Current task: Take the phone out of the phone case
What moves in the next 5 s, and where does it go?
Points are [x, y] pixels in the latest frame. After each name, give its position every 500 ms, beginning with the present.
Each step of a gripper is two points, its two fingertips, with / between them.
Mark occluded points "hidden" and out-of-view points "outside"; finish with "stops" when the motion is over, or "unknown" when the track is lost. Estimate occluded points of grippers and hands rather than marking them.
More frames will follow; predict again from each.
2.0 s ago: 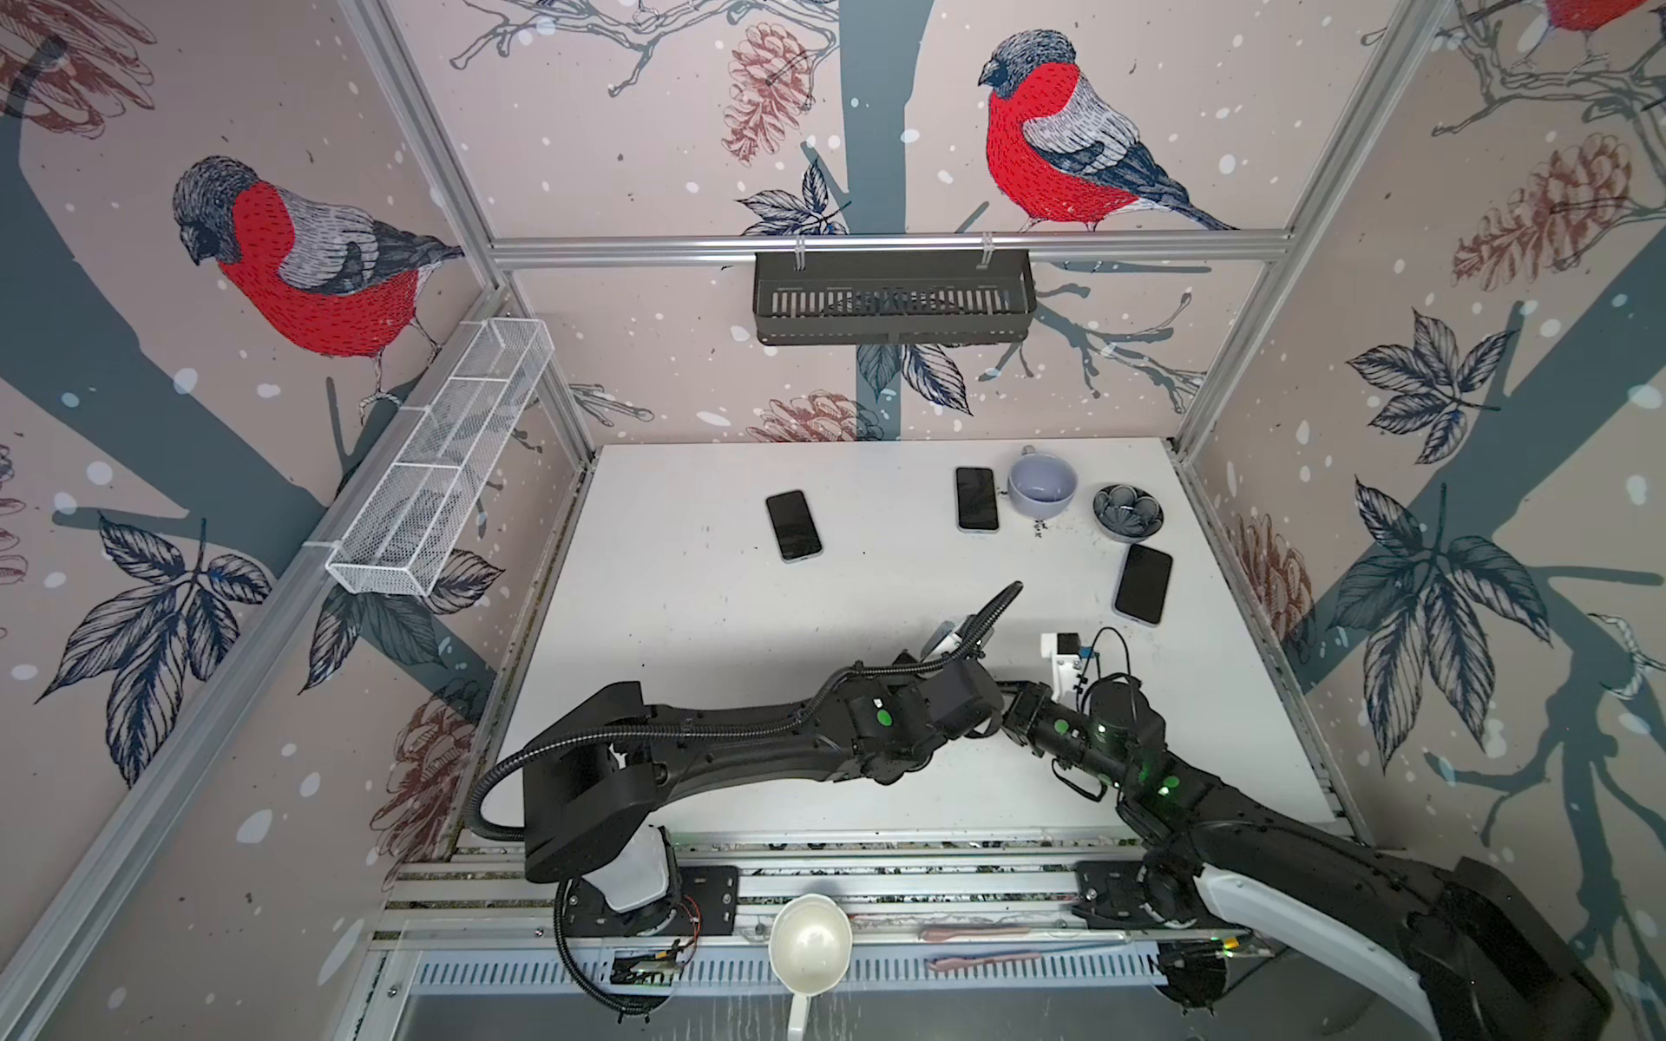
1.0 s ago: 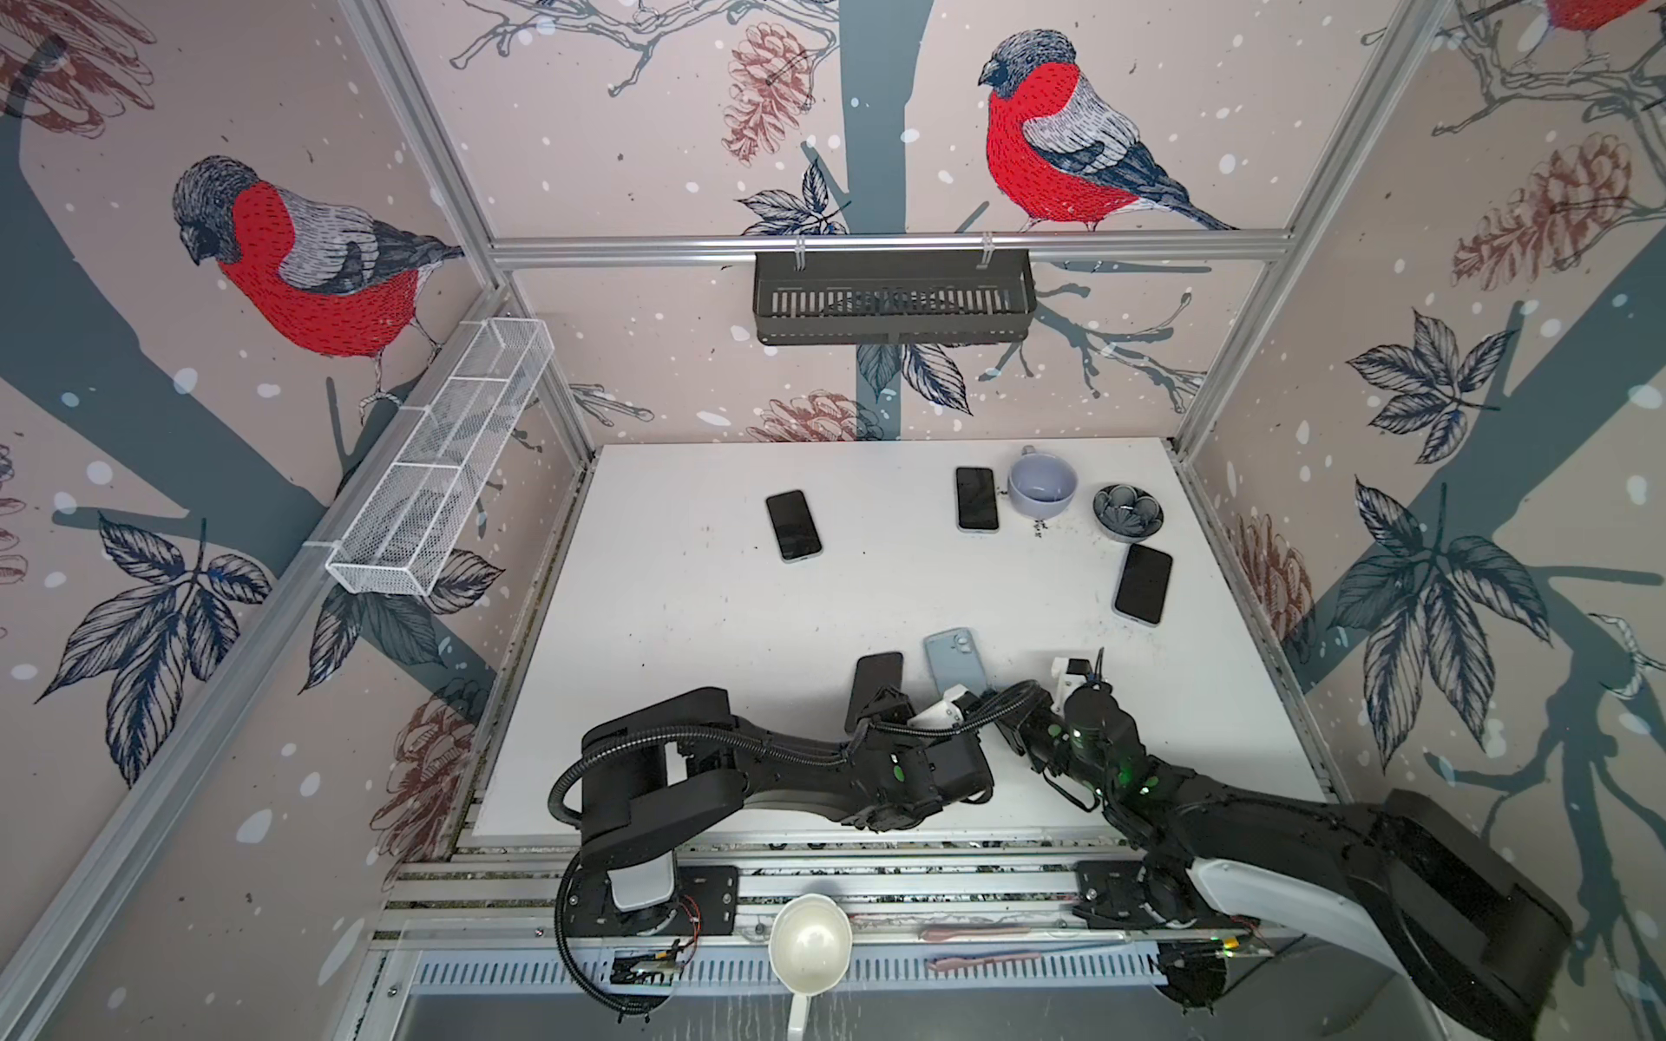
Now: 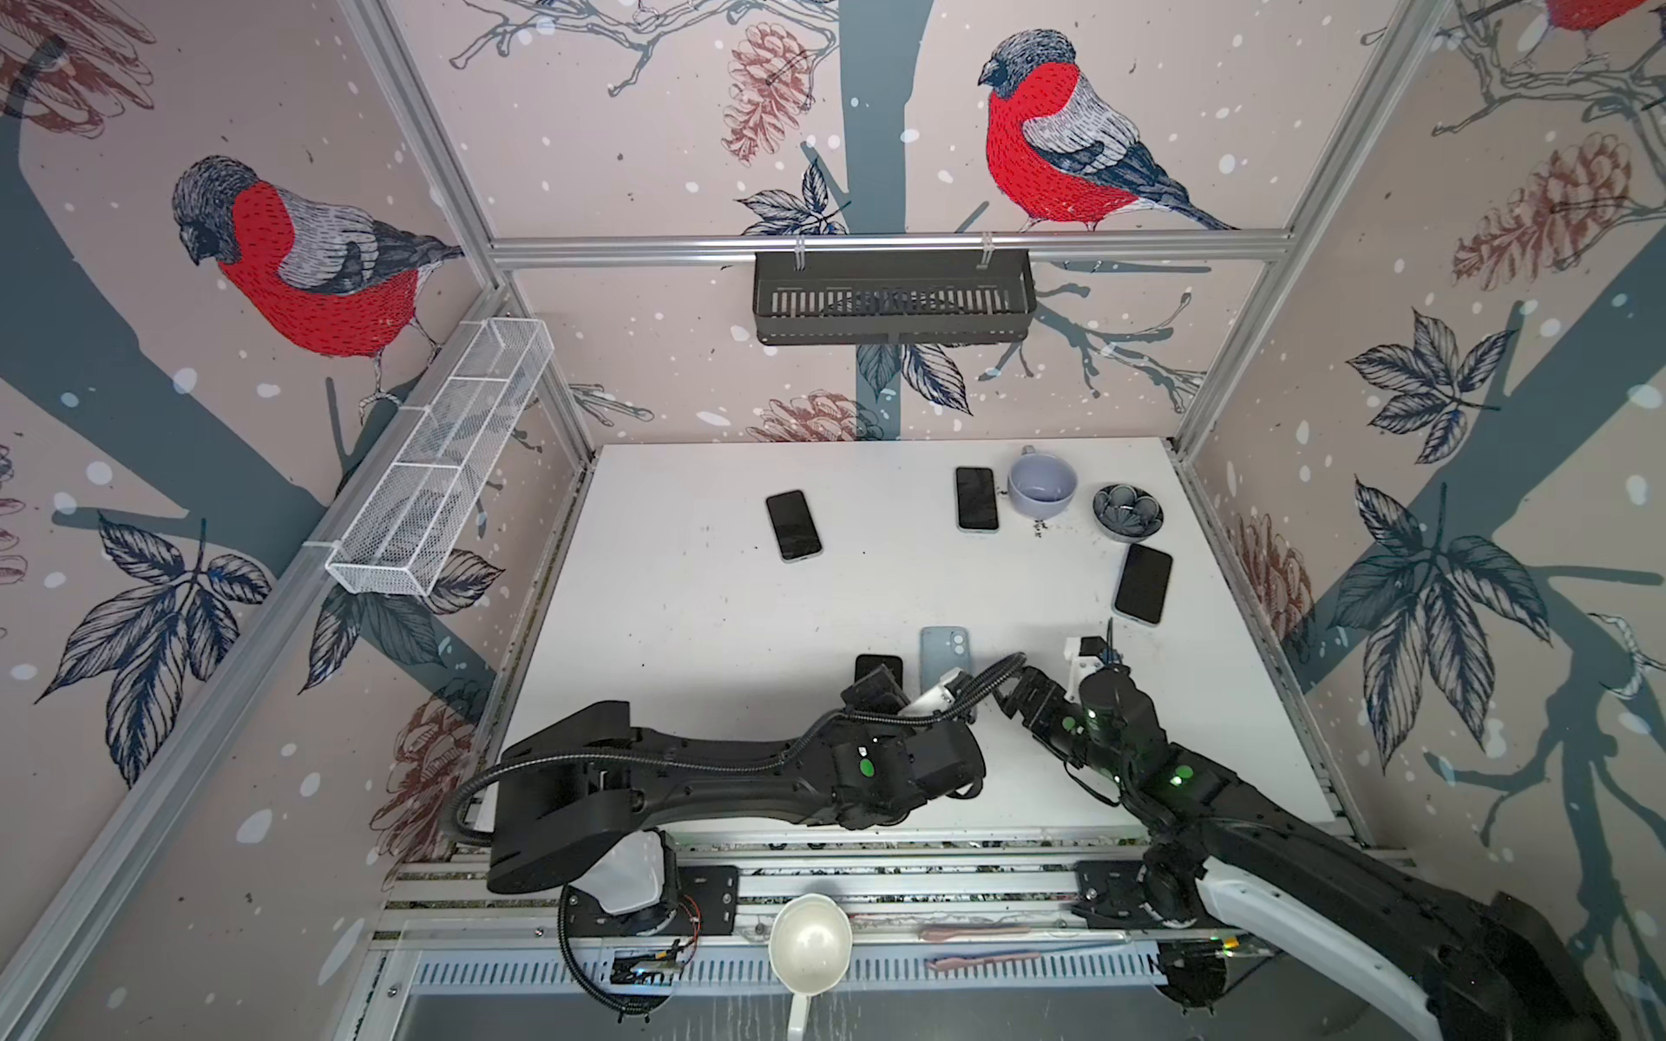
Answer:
light blue phone case: [945, 674] [947, 674] [937, 687] [927, 696] stops
robot's left gripper: [881, 669]/[925, 724] [835, 638]/[907, 668] [817, 642]/[890, 667] [806, 644]/[880, 667] [798, 642]/[872, 662] [798, 627]/[869, 641] [791, 628]/[863, 643] [788, 634]/[858, 649] [787, 638]/[858, 653] [798, 638]/[867, 653] [829, 619]/[897, 631]
robot's right gripper: [987, 676]/[1020, 705] [964, 678]/[987, 682] [958, 688]/[963, 687] [942, 703]/[950, 703] [942, 649]/[1004, 651] [954, 520]/[1014, 518] [954, 519]/[1009, 519] [953, 522]/[1007, 523] [956, 516]/[1003, 516] [959, 517]/[995, 516] [956, 547]/[995, 547]

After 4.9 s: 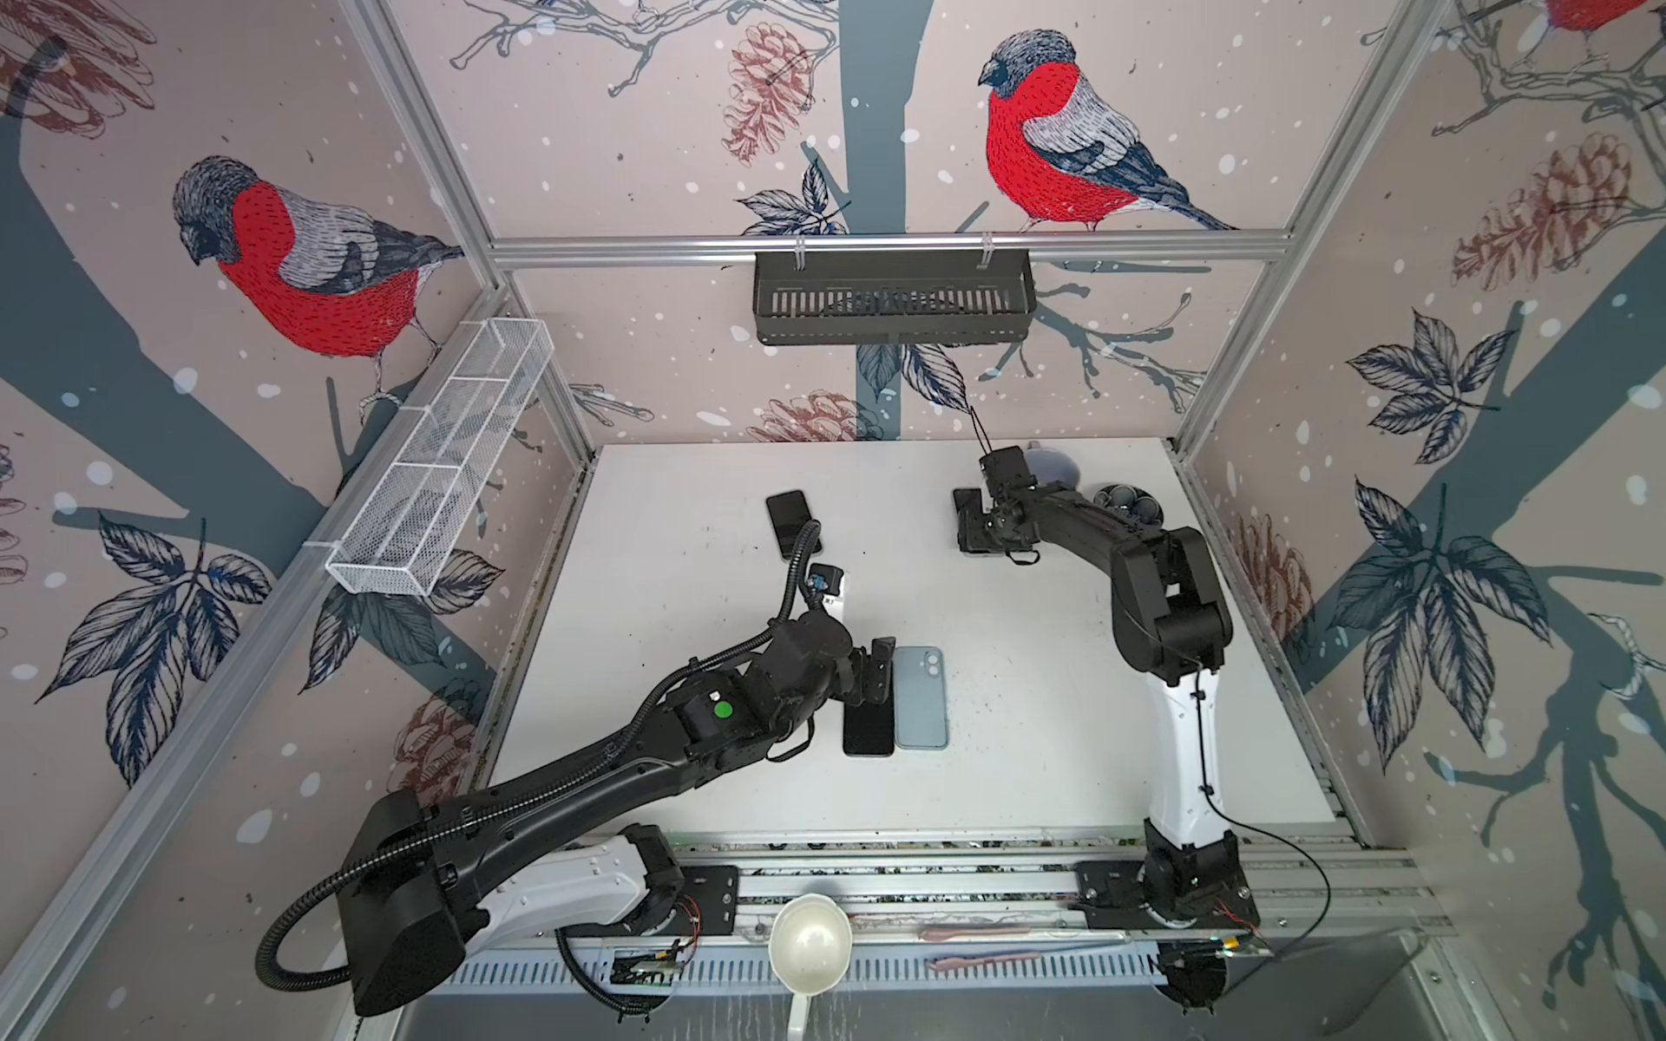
black smartphone: [974, 518] [952, 544] [918, 570] [908, 586] [911, 593] [907, 575] [912, 572] [924, 581] stops
light blue phone case: [974, 518] [952, 544] [918, 570] [908, 586] [911, 593] [907, 575] [912, 572] [924, 581] stops
robot's left gripper: [823, 627]/[891, 641] [854, 597]/[913, 592] [872, 600]/[903, 577] [889, 589]/[902, 574] [895, 582]/[896, 581] [875, 534]/[878, 532] [888, 542]/[890, 542] stops
robot's right gripper: [959, 539]/[998, 539] [943, 571]/[982, 570] [911, 605]/[949, 592] [898, 631]/[937, 613] [910, 641]/[948, 621] [935, 666]/[971, 640] [949, 685]/[957, 658] [944, 675]/[941, 658] [938, 666]/[934, 656] [934, 659]/[933, 658] [922, 627]/[935, 621]

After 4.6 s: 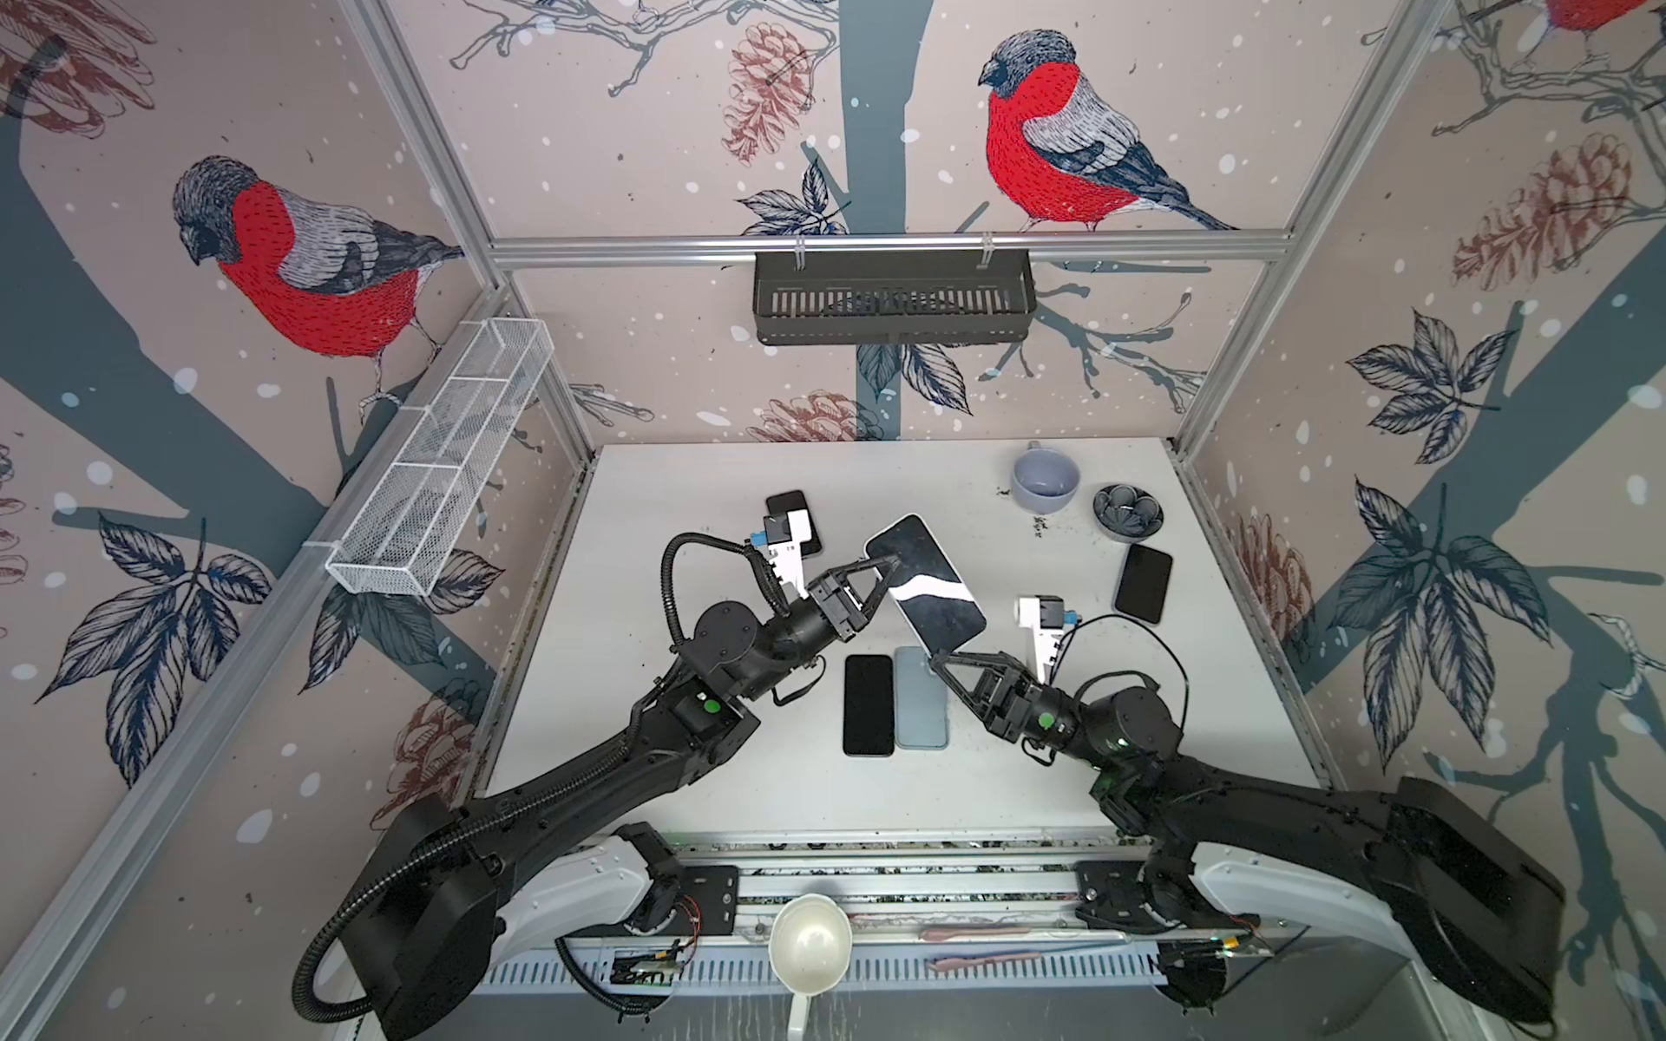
black smartphone: [924, 586] [911, 586] [898, 587] [885, 588] [887, 631] [892, 647] [899, 646] [903, 641] [907, 639] [914, 637] [913, 621]
light blue phone case: [924, 586] [911, 586] [898, 587] [885, 588] [887, 631] [892, 647] [899, 646] [903, 641] [907, 639] [914, 637] [913, 621]
robot's left gripper: [898, 560]/[900, 560] [899, 557]/[901, 556] [889, 556]/[891, 556] [869, 556]/[873, 557] [881, 605]/[884, 611] [885, 620]/[887, 628] [892, 618]/[893, 625] [895, 614]/[896, 621] [901, 612]/[902, 620] [915, 614]/[916, 622] [912, 595]/[914, 601]
robot's right gripper: [933, 658]/[932, 657] [935, 638]/[966, 626] [987, 625]/[1039, 609] [967, 641]/[1015, 604] [944, 657]/[980, 592] [940, 691]/[948, 622] [933, 699]/[933, 636] [928, 695]/[925, 648] [927, 684]/[925, 668] [918, 681]/[917, 673] [942, 627]/[960, 584]

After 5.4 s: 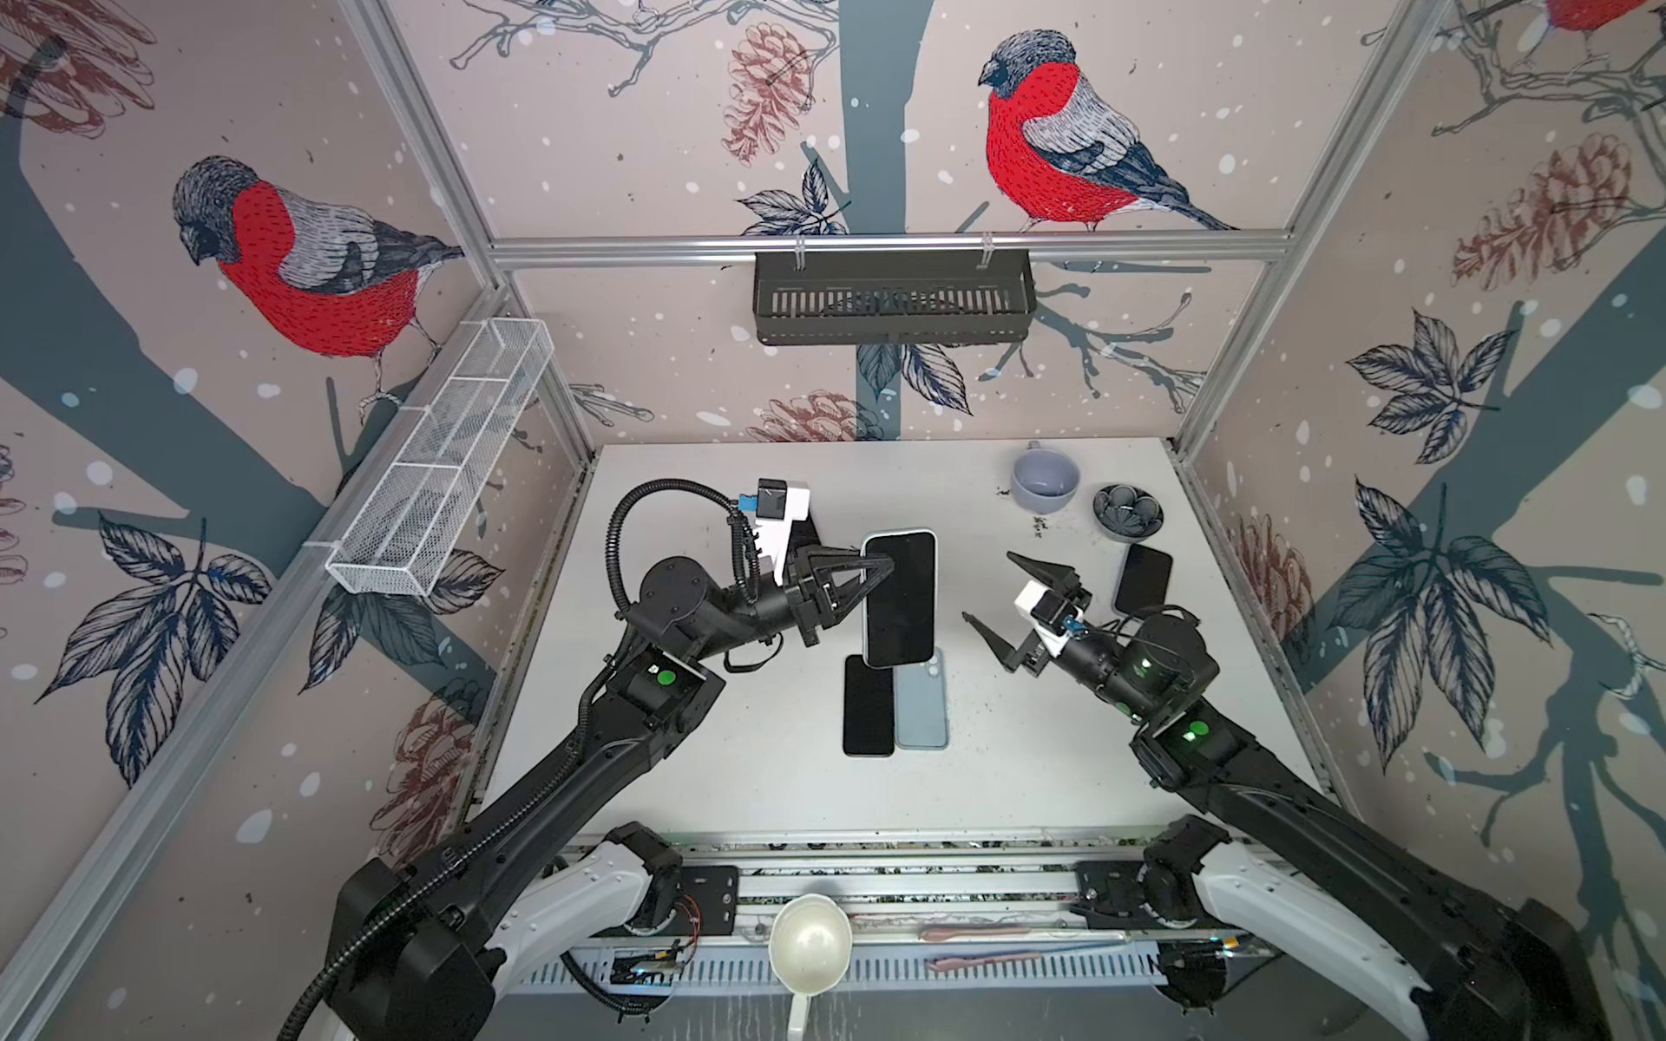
black smartphone: [901, 599] [906, 588] [891, 573] [888, 570] [888, 568] [888, 566] [889, 564] [890, 562] [885, 549] [880, 544] [869, 536]
light blue phone case: [901, 599] [906, 588] [891, 573] [888, 570] [888, 568] [888, 566] [889, 564] [890, 562] [885, 549] [880, 544] [869, 536]
robot's left gripper: [888, 557]/[890, 561] [886, 543]/[888, 544] [862, 535]/[861, 533] [860, 534]/[858, 532] [860, 533]/[858, 531] [860, 531]/[858, 530] [863, 533]/[861, 531] [864, 531]/[863, 530] [861, 520]/[860, 519] [856, 516]/[855, 515] [848, 509]/[848, 508]
robot's right gripper: [965, 612]/[1007, 556] [954, 645]/[983, 581] [963, 611]/[979, 580] [943, 621]/[950, 594] [934, 632]/[939, 603] [927, 655]/[928, 619] [919, 643]/[922, 610] [920, 631]/[923, 601] [913, 622]/[914, 595] [911, 614]/[912, 590] [901, 604]/[907, 585]

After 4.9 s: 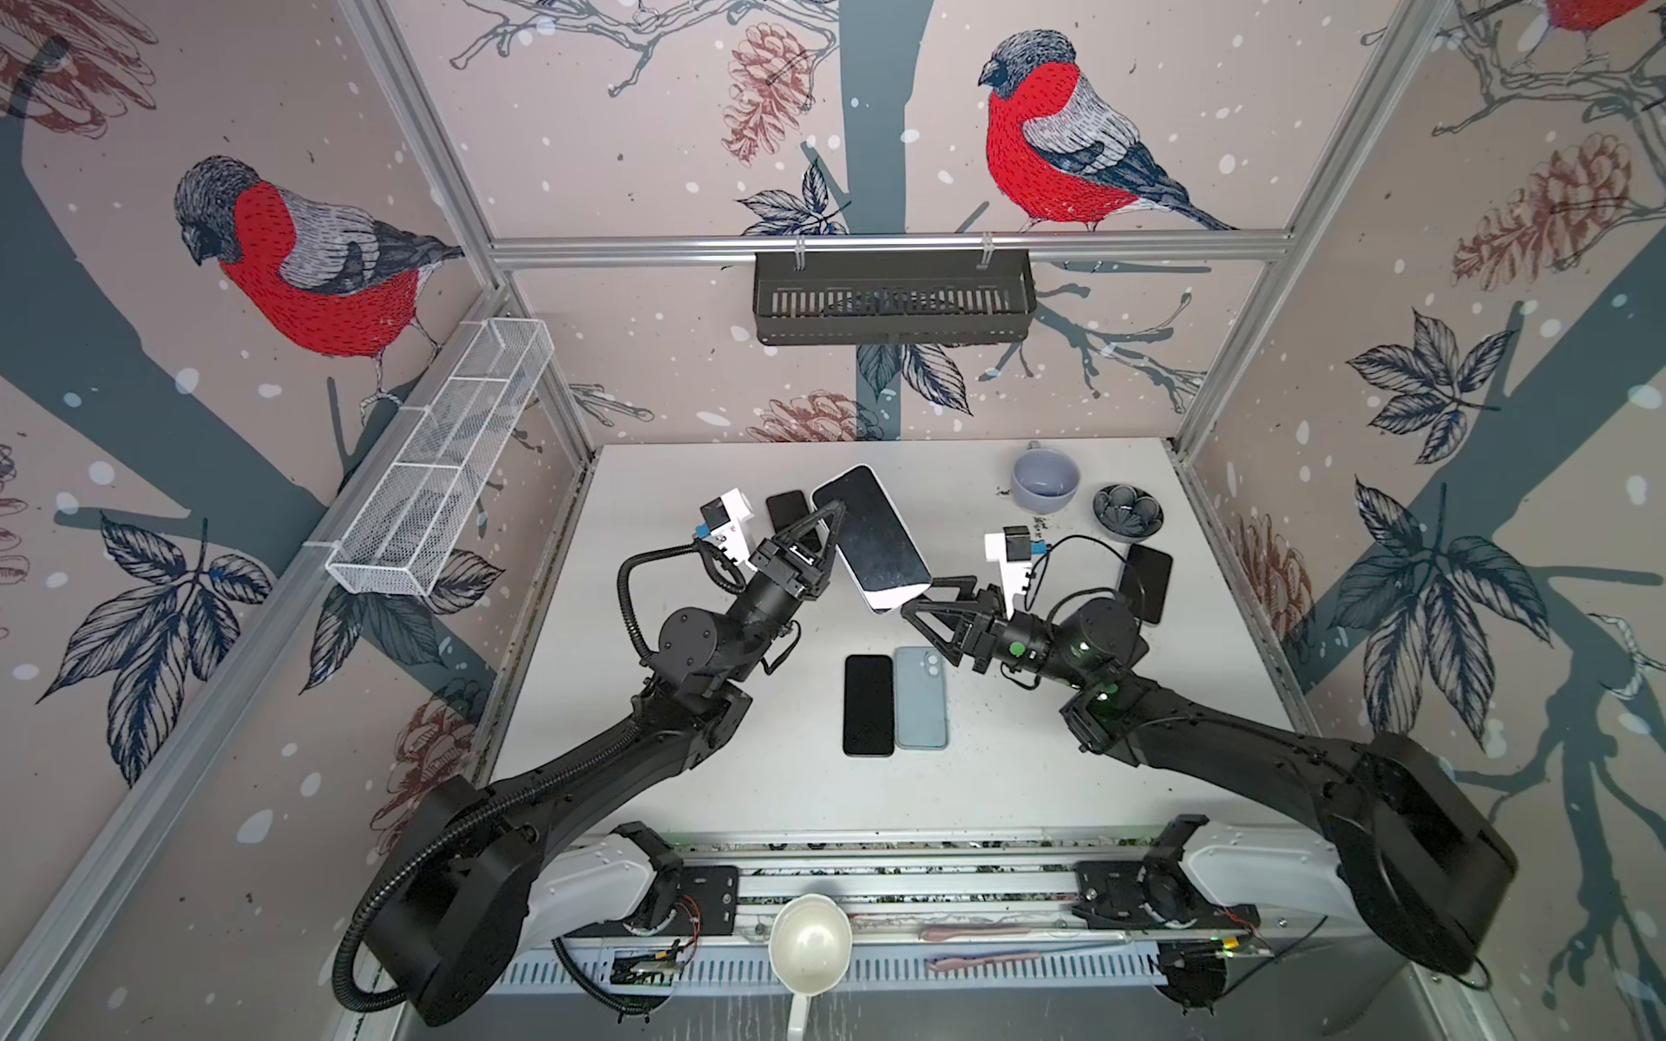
black smartphone: [869, 536] [869, 534] [891, 552] [912, 571] [922, 582] [929, 590] [950, 596] [981, 601] [998, 606] [993, 612] [988, 618]
light blue phone case: [869, 536] [869, 534] [891, 552] [912, 571] [922, 582] [929, 590] [950, 597] [981, 603] [998, 609] [993, 615] [988, 620]
robot's left gripper: [848, 509]/[847, 508] [847, 506]/[846, 504] [883, 531]/[882, 529] [890, 540]/[890, 539] [898, 546]/[897, 544] [900, 554]/[899, 552] [883, 549]/[909, 529] [871, 553]/[933, 559] [939, 604]/[1011, 656] [972, 638]/[1030, 701] [985, 650]/[1031, 708]
robot's right gripper: [901, 606]/[906, 586] [903, 595]/[914, 579] [896, 592]/[914, 582] [931, 592]/[950, 581] [938, 610]/[946, 598] [956, 617]/[956, 616] [994, 618]/[995, 618] [1023, 625]/[1025, 626] [1022, 632]/[1023, 633] stops

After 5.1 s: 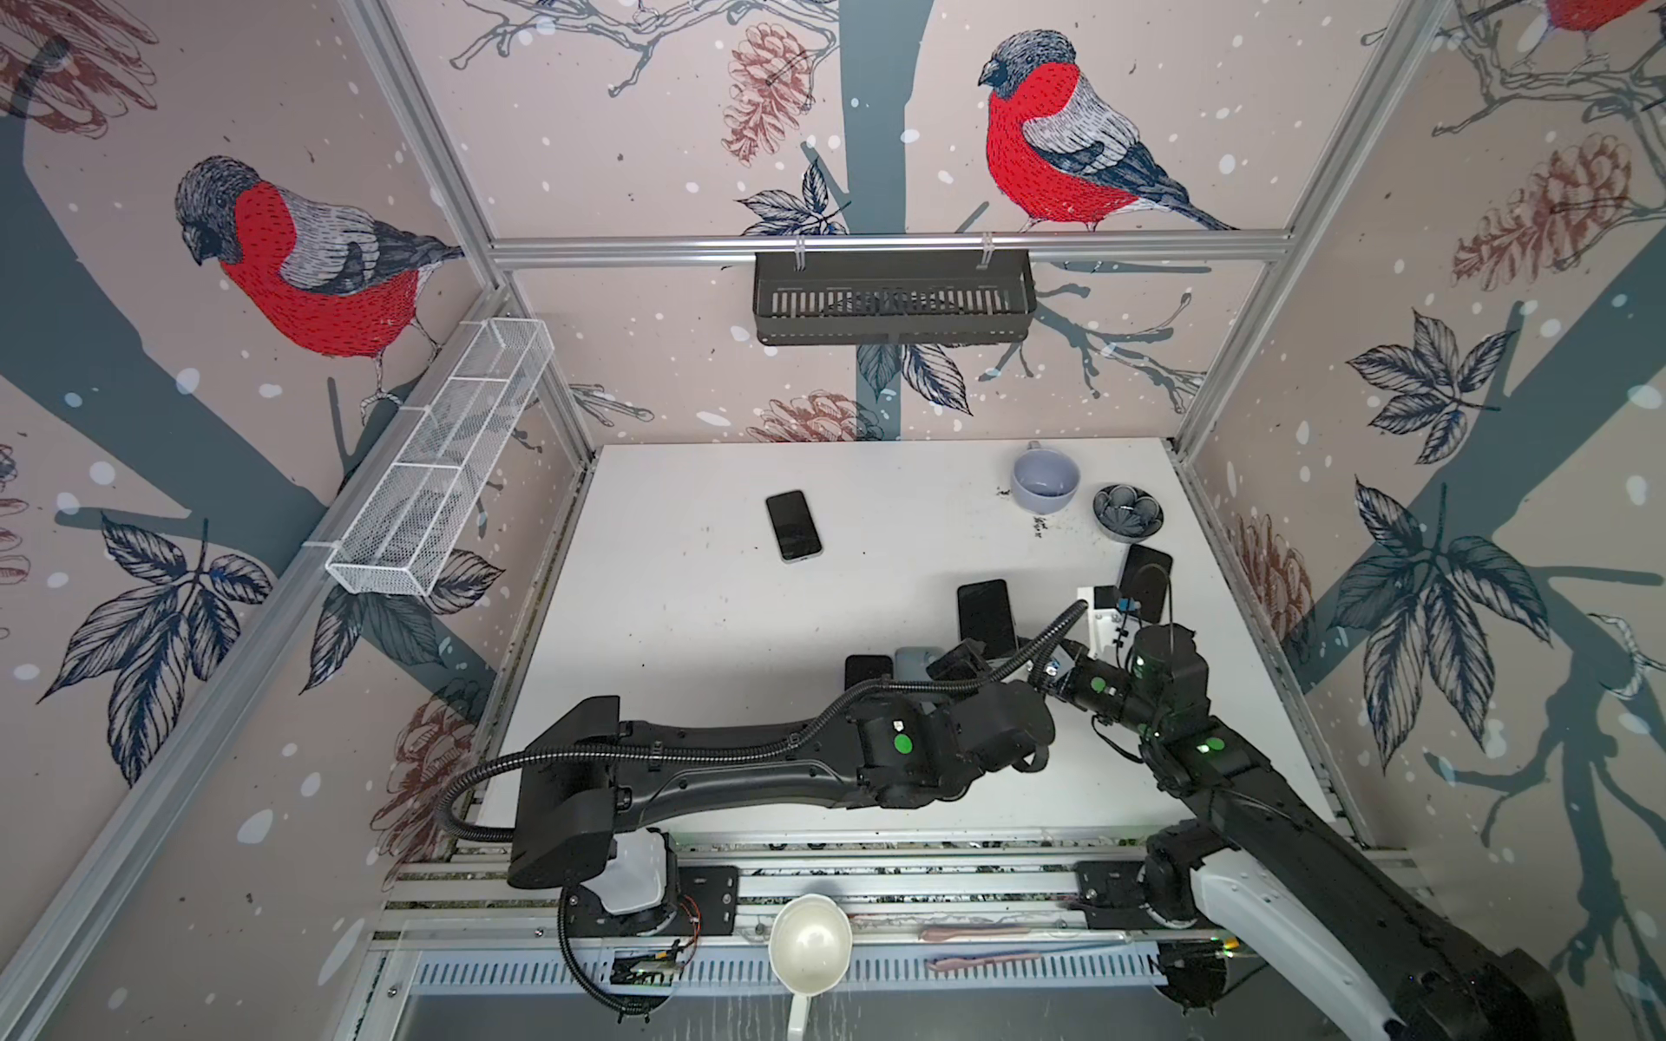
black smartphone: [987, 619] [980, 631] [974, 635] [974, 651] [968, 682] [981, 679] [977, 688] stops
light blue phone case: [987, 622] [980, 631] [974, 635] [974, 651] [981, 671] [979, 658] [1050, 652] [1050, 664] [1041, 673] stops
robot's left gripper: [980, 645]/[1025, 699] [965, 641]/[1007, 690] [966, 647]/[1000, 690] [973, 648]/[996, 678] [992, 684]/[993, 686] [991, 678]/[995, 683] [994, 691]/[996, 696] [1005, 716]/[1006, 721] [992, 710]/[1000, 739] [979, 698]/[991, 736] [977, 694]/[997, 746]
robot's right gripper: [1010, 644]/[1012, 645] [1005, 657]/[1007, 658] [1001, 664]/[1002, 664] [996, 678]/[997, 679] [996, 684]/[997, 685] [1007, 693]/[1008, 693] [1075, 681]/[1077, 683] [1070, 692]/[1072, 694] [1064, 699]/[1066, 701] [1057, 703]/[1059, 704] [1051, 707]/[1054, 709]

